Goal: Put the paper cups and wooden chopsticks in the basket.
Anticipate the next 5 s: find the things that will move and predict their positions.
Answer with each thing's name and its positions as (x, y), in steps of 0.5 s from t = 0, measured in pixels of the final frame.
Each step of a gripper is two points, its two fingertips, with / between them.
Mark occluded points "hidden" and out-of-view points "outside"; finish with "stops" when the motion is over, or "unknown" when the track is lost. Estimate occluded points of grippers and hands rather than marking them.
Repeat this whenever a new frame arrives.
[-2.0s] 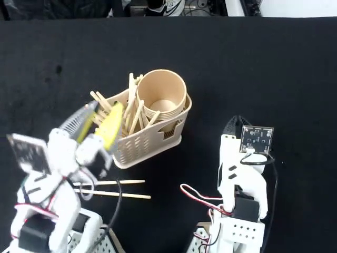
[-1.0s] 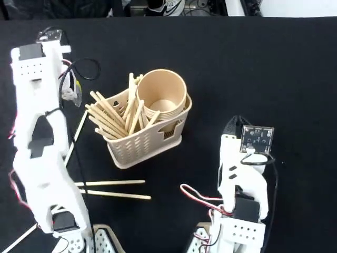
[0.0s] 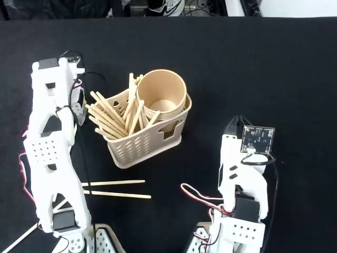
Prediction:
beige plastic basket: (144, 128) (144, 128) (144, 128) (144, 128) (144, 128) (144, 128) (122, 131) (106, 123) stops
stack of paper cups: (161, 98) (161, 98) (161, 98) (161, 98) (161, 98) (161, 98) (127, 107) (115, 85) stops
bundle of wooden chopsticks: (122, 116) (122, 116) (122, 116) (122, 116) (122, 116) (122, 116) (91, 131) (90, 115) stops
wooden chopstick: (66, 153) (65, 136) (47, 111) (18, 109) (76, 109) (109, 121) (89, 140) (87, 122) stops
left gripper: (75, 123)/(81, 124) (67, 108)/(72, 108) (39, 78)/(45, 79) (9, 100)/(12, 100) (58, 99)/(66, 98) (89, 102)/(112, 102) (52, 124)/(78, 123) (54, 116)/(78, 117) (78, 93)/(101, 95) (56, 133)/(77, 129) (35, 172)/(52, 162)
right gripper: (237, 116)/(241, 116) (237, 116)/(241, 116) (237, 116)/(241, 116) (237, 116)/(241, 116) (237, 116)/(241, 116) (237, 116)/(241, 116) (237, 116)/(241, 116) (237, 116)/(241, 116) (237, 116)/(241, 116) (194, 150)/(195, 143) (151, 185)/(150, 169)

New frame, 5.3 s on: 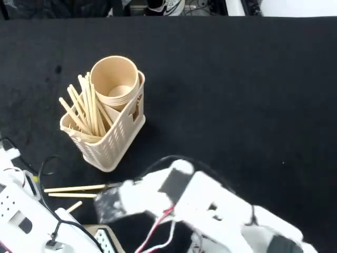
wooden chopstick: (95, 186) (95, 186) (95, 186) (95, 188) (95, 190) (95, 192) (95, 192) (95, 192) (97, 191) (100, 190) (98, 185)
wooden chopstick: (100, 196) (100, 196) (100, 196) (100, 195) (100, 195) (100, 195) (102, 196) (102, 196) (102, 195) (103, 193) (101, 188)
left gripper: (22, 196)/(38, 182) (40, 201)/(54, 190) (42, 202)/(56, 191) (40, 202)/(53, 190) (38, 201)/(51, 190) (38, 201)/(51, 190) (33, 201)/(46, 189) (33, 201)/(45, 189) stops
right gripper: (125, 206)/(122, 186) (122, 203)/(119, 184) (120, 201)/(119, 182) (120, 199)/(119, 185) (120, 198)/(119, 188) (121, 196)/(121, 189) (127, 195)/(127, 178) (124, 198)/(124, 181) (121, 198)/(121, 187) (120, 194)/(120, 189) (119, 189)/(119, 184)

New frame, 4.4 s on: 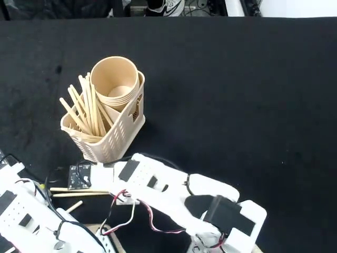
wooden chopstick: (100, 190) (100, 188) (93, 172) (71, 162) (53, 111) (59, 78) (72, 81) (77, 90) (84, 106) (86, 116) (86, 116)
wooden chopstick: (103, 193) (103, 191) (95, 175) (72, 165) (53, 114) (57, 80) (69, 82) (74, 91) (80, 109) (84, 126) (86, 131)
left gripper: (33, 201)/(45, 189) (31, 203)/(43, 190) (30, 204)/(42, 191) (29, 204)/(41, 191) (29, 204)/(41, 191) (29, 204)/(41, 191) (29, 204)/(41, 191) (29, 204)/(41, 191) (29, 204)/(41, 191) (29, 197)/(44, 187) (44, 200)/(61, 202)
right gripper: (120, 195)/(120, 189) (120, 192)/(120, 187) (115, 178)/(115, 173) (103, 170)/(104, 164) (90, 129)/(94, 122) (81, 103)/(88, 96) (77, 106)/(85, 100) (83, 115)/(90, 109) (86, 118)/(98, 105) (97, 118)/(113, 99) (174, 118)/(196, 108)

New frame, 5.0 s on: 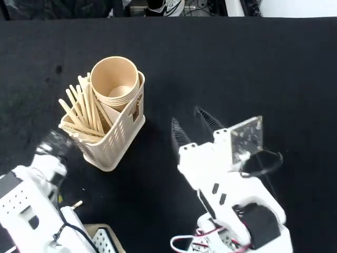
wooden chopstick: (42, 229) (42, 230) (44, 232) (50, 241) (52, 242) (51, 242) (51, 242) (51, 242) (52, 241) (52, 237) (54, 242)
left gripper: (44, 200)/(61, 202) (52, 211)/(66, 219) (53, 214)/(64, 220) (50, 215)/(63, 222) (35, 216)/(51, 222) (27, 222)/(45, 225) (24, 224)/(41, 220) (29, 228)/(44, 218) (33, 228)/(47, 216) (27, 225)/(40, 213) (31, 219)/(46, 209)
right gripper: (174, 118)/(196, 108) (177, 122)/(199, 113) (177, 126)/(199, 117) (176, 130)/(197, 121) (174, 135)/(194, 127) (174, 135)/(194, 127) (174, 136)/(194, 128) (174, 136)/(194, 128) (174, 136)/(193, 128) (172, 137)/(192, 129) (172, 138)/(179, 135)

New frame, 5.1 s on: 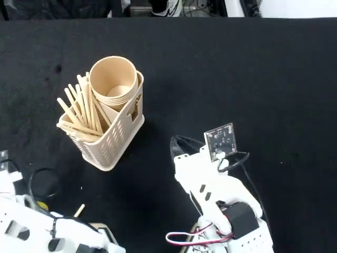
left gripper: (33, 218)/(48, 208) (18, 208)/(30, 193) (25, 209)/(38, 200) (33, 210)/(49, 210) (31, 208)/(47, 210) (29, 201)/(46, 204) (32, 203)/(48, 206) (29, 203)/(41, 203) (24, 203)/(32, 198) (27, 199)/(33, 195) (42, 206)/(46, 202)

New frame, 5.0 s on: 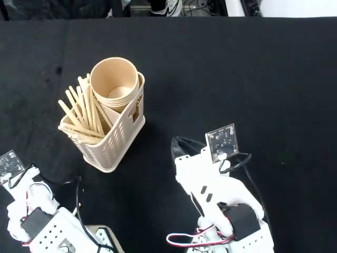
beige plastic basket: (106, 124) (106, 124) (106, 124) (109, 123) (112, 121) (115, 119) stops
stack of paper cups: (115, 86) (115, 86) (115, 86) (117, 84) (120, 82) (122, 80) stops
bundle of wooden chopsticks: (88, 116) (88, 116) (88, 116) (92, 115) (95, 113) (99, 112) stops
wooden chopstick: (86, 122) (86, 122) (86, 122) (89, 121) (93, 119) (97, 118) stops
wooden chopstick: (86, 117) (86, 117) (86, 117) (89, 116) (93, 114) (96, 113) stops
wooden chopstick: (86, 132) (86, 132) (86, 132) (90, 131) (95, 129) (101, 128) stops
left gripper: (42, 206)/(46, 202) (42, 206)/(46, 202) (63, 183)/(69, 181) (73, 176)/(79, 175) (80, 172)/(87, 172) (87, 169)/(94, 170) stops
right gripper: (173, 139)/(177, 137) (177, 140)/(182, 139) (216, 155)/(220, 154) (225, 161)/(229, 160) (228, 165)/(232, 164) (230, 169)/(234, 168) stops

